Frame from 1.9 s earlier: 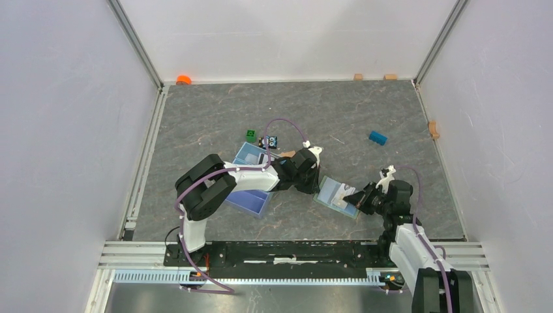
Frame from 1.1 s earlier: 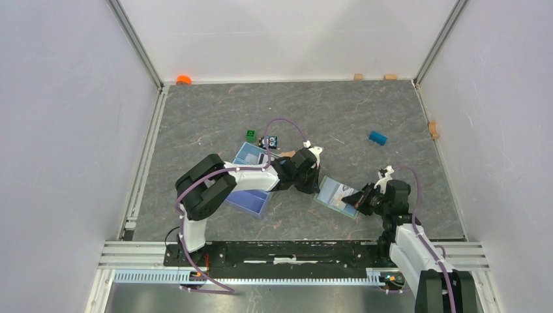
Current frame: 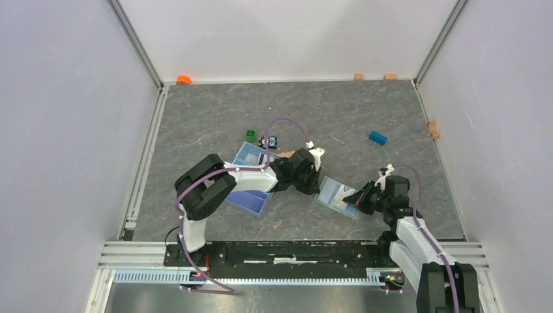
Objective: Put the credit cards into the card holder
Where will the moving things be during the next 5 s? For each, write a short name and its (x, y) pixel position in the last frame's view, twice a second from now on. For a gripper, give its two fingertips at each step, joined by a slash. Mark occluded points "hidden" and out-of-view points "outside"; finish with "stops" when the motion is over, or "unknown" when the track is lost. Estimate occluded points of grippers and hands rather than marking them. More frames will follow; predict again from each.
robot's right gripper: (345, 201)/(345, 201) (344, 201)/(344, 201) (345, 202)/(345, 202) (344, 202)/(344, 202) (342, 201)/(342, 201) (340, 199)/(340, 199) (342, 197)/(344, 198) (348, 195)/(355, 198) (342, 196)/(349, 198) (335, 196)/(341, 197) (331, 171)/(346, 172)

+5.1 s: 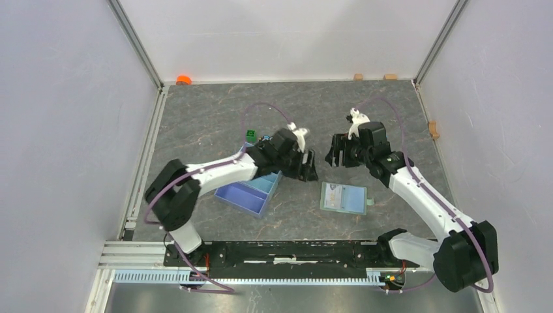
robot's left gripper: (302, 174)/(317, 178) (230, 154)/(250, 149) (218, 166)/(237, 161) (225, 169)/(235, 169) (232, 170)/(233, 170) stops
robot's right gripper: (326, 158)/(343, 156) (285, 148)/(299, 136) (259, 153)/(270, 138) (260, 159)/(270, 145) (265, 155)/(274, 143) (268, 151)/(276, 140) (264, 154)/(274, 141) (269, 153)/(279, 142) (270, 148)/(280, 139) (272, 147)/(274, 144) (274, 142)/(274, 142)

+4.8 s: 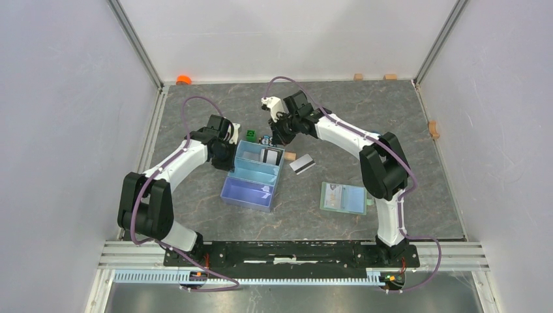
robot's right gripper: (274, 142)/(274, 142) (271, 151)/(278, 142) (272, 158)/(280, 146) (271, 152)/(279, 142) (270, 151)/(279, 138) (271, 161)/(278, 149) (273, 156)/(280, 146) (272, 152)/(280, 142) (272, 142)/(277, 136) (269, 146)/(273, 140) (267, 152)/(274, 142)

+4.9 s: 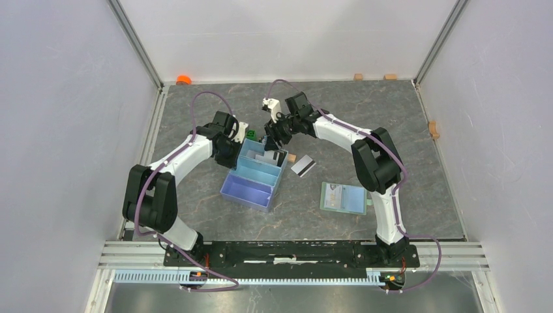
blue three-compartment tray: (255, 175) (255, 175) (255, 175) (256, 175) (258, 174) (258, 174) (260, 171) (262, 165) (262, 165) (263, 169) (264, 170)
grey credit card with black stripe: (270, 156) (270, 156) (270, 156) (272, 156) (274, 157) (275, 157) (278, 155) (282, 152) (285, 157) (286, 167) (287, 169)
small black and blue toy: (269, 142) (269, 142) (269, 142) (269, 142) (270, 141) (271, 141) (275, 139) (280, 135) stops
small wooden block: (287, 156) (287, 156) (287, 156) (287, 156) hidden hidden hidden hidden hidden (300, 154) hidden
robot's left gripper: (235, 168)/(235, 168) (236, 168)/(236, 168) (236, 168)/(236, 168) (236, 168)/(236, 168) (241, 164)/(241, 164) (241, 164)/(241, 164) (241, 164)/(241, 164) (244, 157)/(244, 157) (250, 148)/(253, 150) (235, 132)/(255, 139) (221, 174)/(243, 172)
robot's right gripper: (266, 148)/(272, 141) (272, 157)/(279, 147) (274, 149)/(283, 139) (275, 154)/(283, 143) (272, 162)/(280, 150) (279, 158)/(289, 146) (281, 152)/(289, 143) (287, 153)/(294, 146) (292, 167)/(298, 164) (294, 171)/(311, 163) (291, 166)/(308, 158)

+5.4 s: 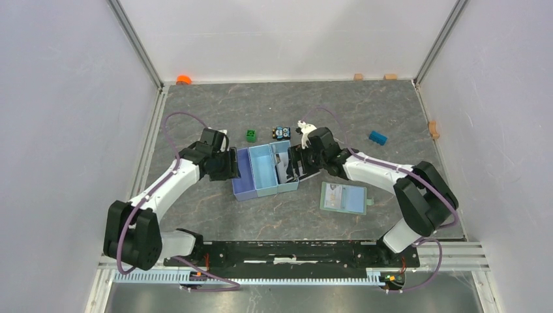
blue three-compartment tray: (265, 170) (265, 170) (265, 170) (263, 170) (256, 170) stops
grey credit card with black stripe: (288, 169) (288, 169) (290, 170) (292, 169) (320, 156) (325, 175) (316, 198) (312, 204) (317, 198) (324, 193) (332, 194)
robot's left gripper: (226, 178)/(239, 176) (230, 177)/(233, 177) (230, 177)/(232, 177) (231, 176)/(231, 176) (220, 172)/(222, 172) (237, 147)/(254, 152) (294, 185)/(300, 197) (307, 204)/(308, 206) (310, 205)/(310, 205) (323, 198)/(323, 198) (333, 197)/(333, 197)
robot's right gripper: (288, 171)/(304, 165) (289, 168)/(305, 164) (293, 164)/(299, 163) (296, 161)/(296, 161) (314, 147)/(314, 147) (331, 165)/(331, 165) (316, 190)/(316, 190) (313, 194)/(313, 194) (325, 185)/(338, 179) (367, 190)/(389, 192) (373, 196)/(378, 196)

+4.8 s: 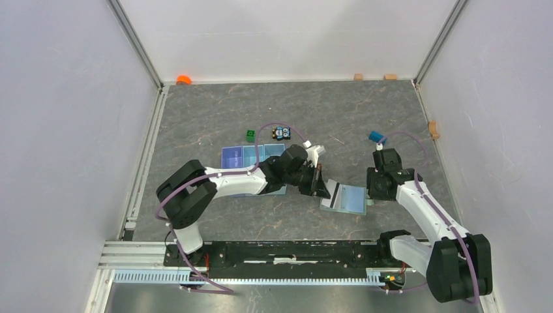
grey credit card with black stripe: (330, 194) (335, 195) (338, 198) (340, 198) (341, 198) (342, 197) (342, 196) (343, 197) (342, 196) (335, 195) (335, 195)
robot's left gripper: (330, 196)/(330, 196) (337, 196)/(337, 196) (338, 200)/(338, 200) (340, 201)/(340, 201) (342, 200)/(342, 200) (342, 199)/(342, 199) (343, 199)/(343, 199) (344, 199)/(344, 199) (342, 199)/(346, 199) (333, 195)/(343, 195) (328, 192)/(339, 194)
robot's right gripper: (370, 196)/(383, 197) (375, 196)/(375, 196) (375, 197)/(375, 197) (375, 197)/(375, 197) (375, 197)/(375, 197) stops

